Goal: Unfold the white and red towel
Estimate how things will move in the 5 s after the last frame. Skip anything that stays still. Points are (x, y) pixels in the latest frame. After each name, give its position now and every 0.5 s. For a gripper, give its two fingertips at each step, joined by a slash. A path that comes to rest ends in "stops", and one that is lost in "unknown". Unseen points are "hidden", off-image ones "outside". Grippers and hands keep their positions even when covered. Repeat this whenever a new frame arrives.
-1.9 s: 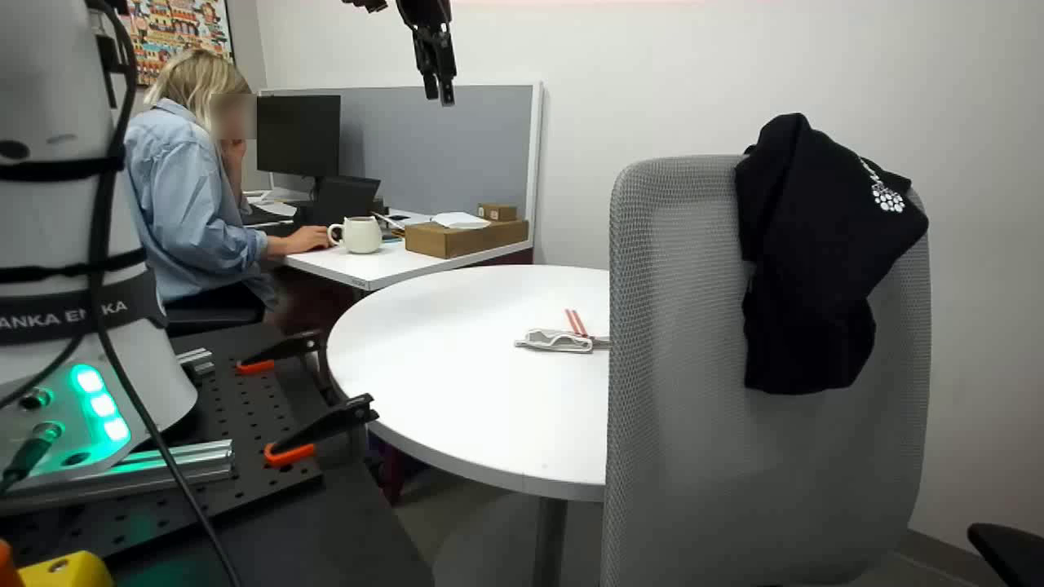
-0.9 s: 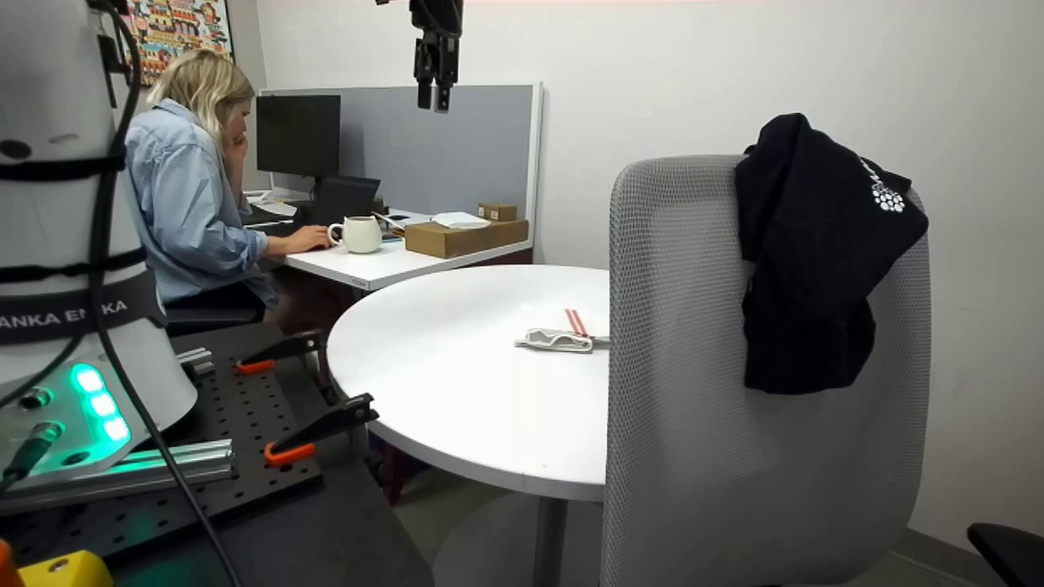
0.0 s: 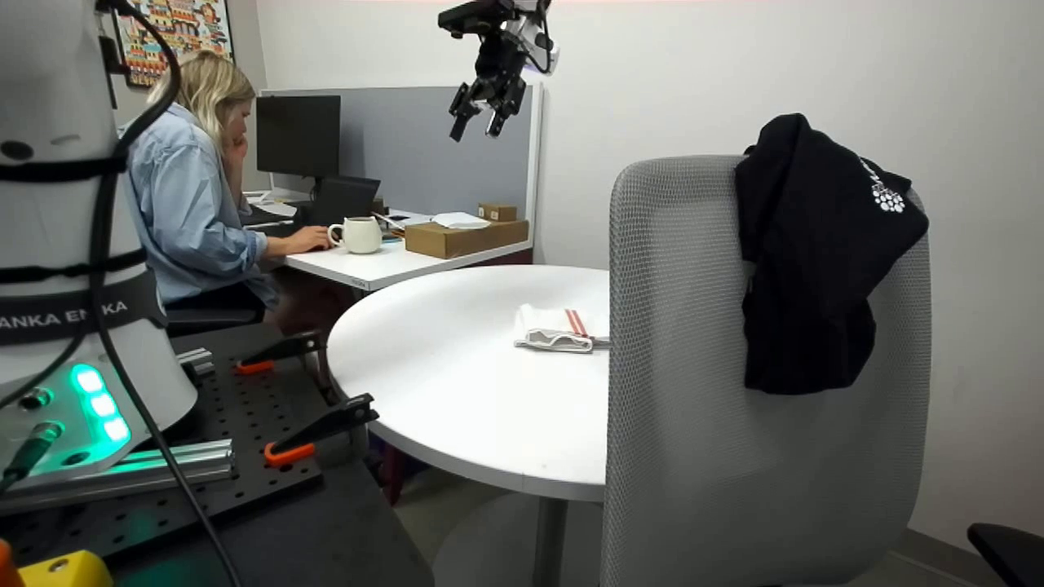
gripper: (491, 138)/(457, 141) (510, 128)/(472, 129) (512, 128)/(470, 123) (533, 135)/(485, 115) (554, 187)/(510, 162) (588, 229)/(545, 212) (608, 269)/(565, 253) (634, 293)/(590, 277) (627, 300)/(583, 285) (625, 320)/(581, 304) (623, 332)/(587, 318)

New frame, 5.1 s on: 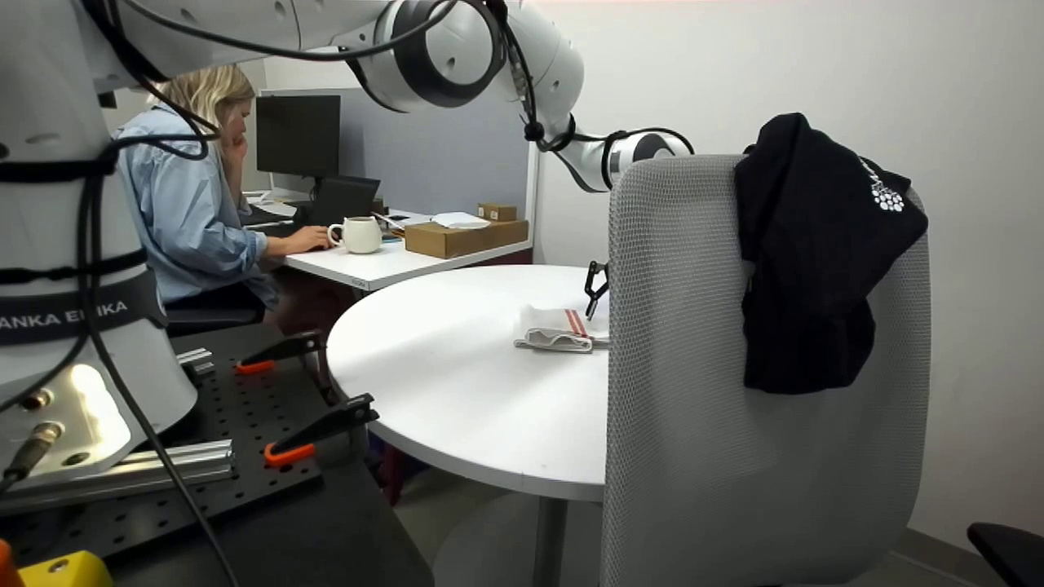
white and red towel: (568, 329) (568, 329) (568, 329) (568, 329) (570, 327) (574, 320) (578, 301) (575, 282) (559, 273) (534, 273) (511, 278)
gripper: (622, 333)/(590, 321) (635, 334)/(592, 319) (645, 336)/(599, 321) (625, 346)/(597, 336) (609, 337)/(605, 336) (611, 299)/(607, 299) (617, 226)/(614, 226) (601, 155)/(597, 155) (568, 105)/(565, 104) (502, 98)/(499, 96) (460, 119)/(458, 116)

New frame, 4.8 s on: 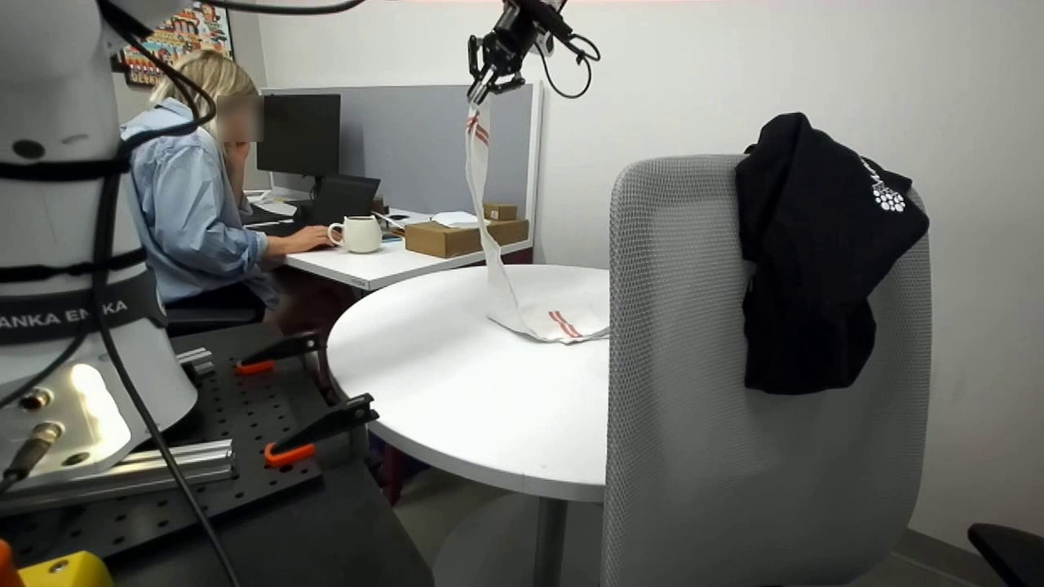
white and red towel: (519, 274) (500, 285) (482, 296) (469, 310) (467, 323) stops
gripper: (473, 107)/(470, 105) (441, 141)/(439, 138) (400, 165)/(398, 162) (390, 179)/(378, 161) (405, 180)/(376, 140) (429, 183)/(396, 145) (480, 193)/(444, 164) (518, 198)/(479, 178) (512, 205)/(478, 189) (529, 210)/(499, 200) (525, 219)/(498, 213)

